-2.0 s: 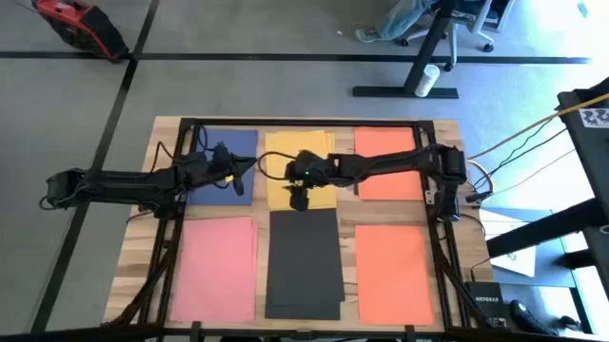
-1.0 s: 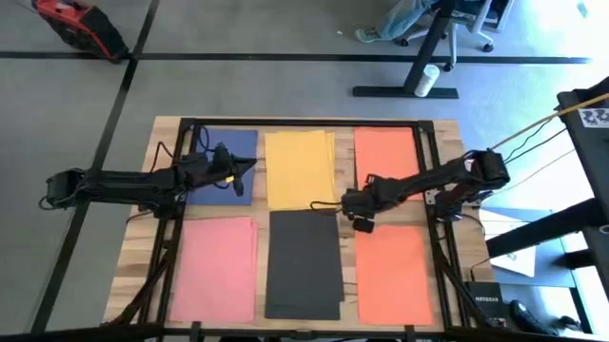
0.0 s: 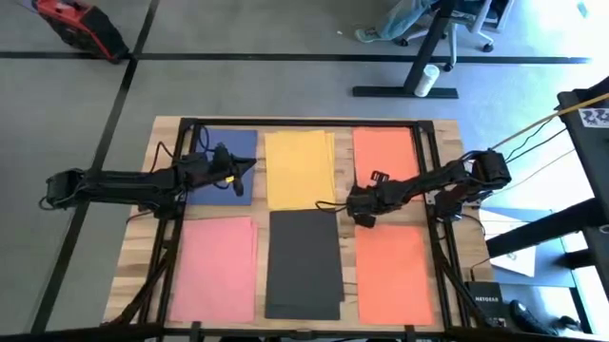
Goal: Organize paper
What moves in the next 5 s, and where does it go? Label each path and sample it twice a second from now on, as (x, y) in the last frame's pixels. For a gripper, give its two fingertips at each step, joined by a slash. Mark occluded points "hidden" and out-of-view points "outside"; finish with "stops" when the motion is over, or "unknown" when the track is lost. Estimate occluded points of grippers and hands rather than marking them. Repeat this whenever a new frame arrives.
orange paper sheet: (386, 163) (392, 195) (397, 226) (394, 269) (394, 271) (390, 270) (388, 269) (388, 269) (389, 270) stops
right gripper: (360, 197)/(357, 190) (361, 218)/(358, 212) (362, 239)/(359, 235) (358, 272)/(356, 268) (357, 275)/(355, 271) (354, 275)/(353, 271) (348, 254)/(346, 250) (345, 233)/(343, 229) (346, 229)/(344, 225) stops

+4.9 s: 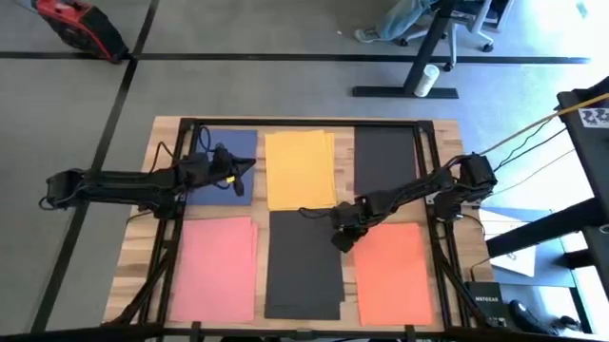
black paper sheet: (385, 161) (385, 161) (385, 161) (385, 161) (385, 161) (384, 165) (359, 198) (329, 237) (322, 248) (320, 252) (320, 254)
right gripper: (349, 229)/(347, 225) (352, 221)/(349, 212) (355, 212)/(351, 198) (356, 208)/(354, 189) (357, 202)/(355, 187) (355, 199)/(353, 193) (340, 214)/(339, 210) (322, 233)/(320, 229) (324, 237)/(321, 232) (329, 237)/(327, 232) (336, 225)/(333, 220)

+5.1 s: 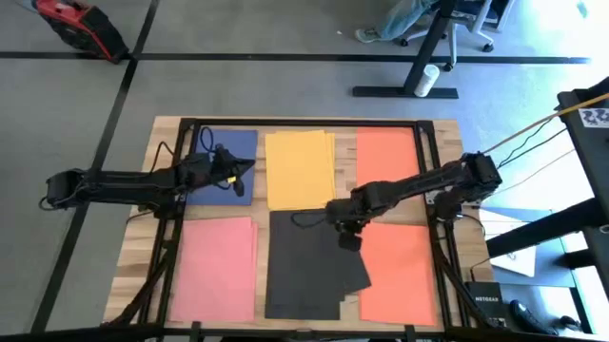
black paper sheet: (320, 254) (317, 256) (312, 258) stops
orange paper sheet: (388, 161) (388, 161) (388, 161) (388, 161) (388, 161) (388, 161) (388, 161) (383, 162) (378, 163) (378, 165) (375, 169)
left gripper: (255, 162)/(254, 161) (257, 169)/(256, 167) (260, 181)/(259, 179) (264, 196)/(264, 194) (266, 199)/(266, 197) (265, 197)/(265, 195) stops
right gripper: (337, 219)/(335, 215) (342, 221)/(340, 218) (343, 231)/(341, 227) (349, 230)/(348, 218) (357, 223)/(356, 205) (363, 217)/(361, 199) (368, 211)/(367, 194) (365, 203)/(364, 192) (361, 198)/(360, 192) stops

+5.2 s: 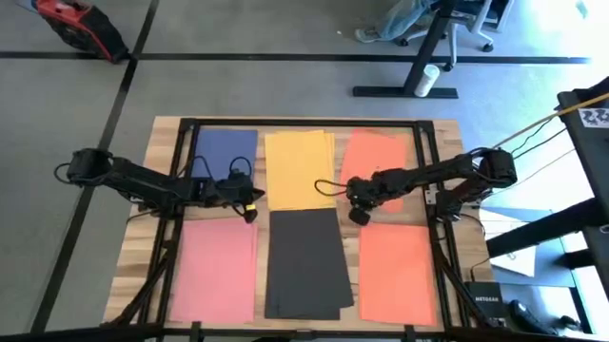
orange paper sheet: (373, 172) (377, 199) (392, 242) (394, 251) (396, 261) (397, 266) (396, 267) (395, 267) (392, 269) (396, 269) (397, 269)
left gripper: (265, 194)/(265, 192) (265, 194)/(265, 192) (265, 194)/(265, 192) (265, 194)/(265, 192) (265, 194)/(265, 192) (265, 195)/(265, 193) (264, 205)/(264, 203) (259, 241)/(258, 238) (264, 256)/(264, 253) (266, 259)/(266, 256) (266, 261)/(266, 257)
right gripper: (355, 201)/(354, 198) (354, 214)/(353, 210) (364, 249)/(363, 245) (369, 260)/(367, 256) (374, 272)/(372, 268) (374, 277)/(371, 269) (365, 272)/(360, 258) (350, 261)/(348, 256) stops

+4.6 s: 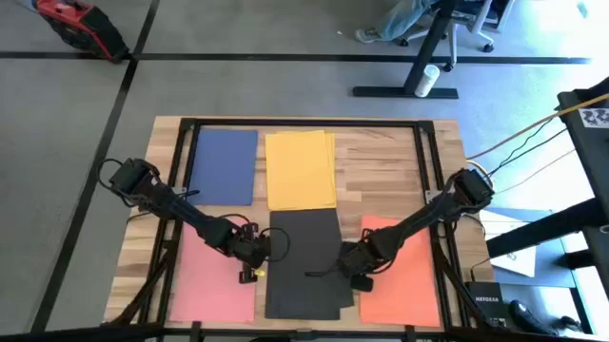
left gripper: (266, 259)/(266, 256) (266, 261)/(266, 257) (266, 262)/(266, 258) (266, 263)/(266, 259) (266, 258)/(266, 254) (267, 246)/(267, 242) (269, 234)/(269, 230) (270, 227)/(270, 223) stops
right gripper: (355, 263)/(353, 259) (347, 263)/(345, 259) (346, 264)/(344, 260) (345, 264)/(343, 260) (342, 257)/(340, 253) (336, 240)/(334, 236) (330, 223)/(329, 219) (328, 216)/(327, 212) stops

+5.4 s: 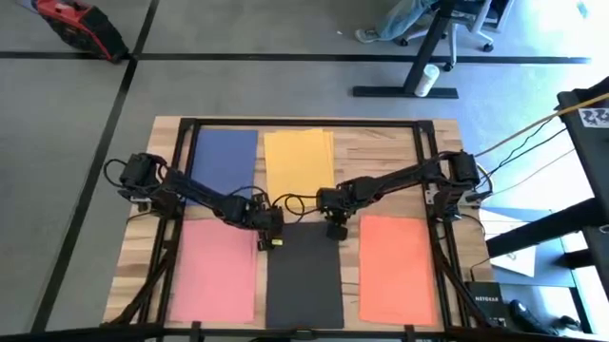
left gripper: (273, 226)/(273, 222) (273, 230)/(273, 226) (269, 226)/(269, 222) (259, 251)/(259, 248) (261, 262)/(261, 258) (264, 263)/(264, 259) (264, 262)/(264, 258) (262, 262)/(262, 258) (257, 264)/(257, 260) (261, 266)/(261, 262) (253, 268)/(253, 264)
right gripper: (327, 211)/(326, 207) (329, 219)/(328, 215) (329, 218)/(328, 214) (336, 232)/(335, 228) (339, 250)/(338, 246) (340, 257)/(339, 253) stops

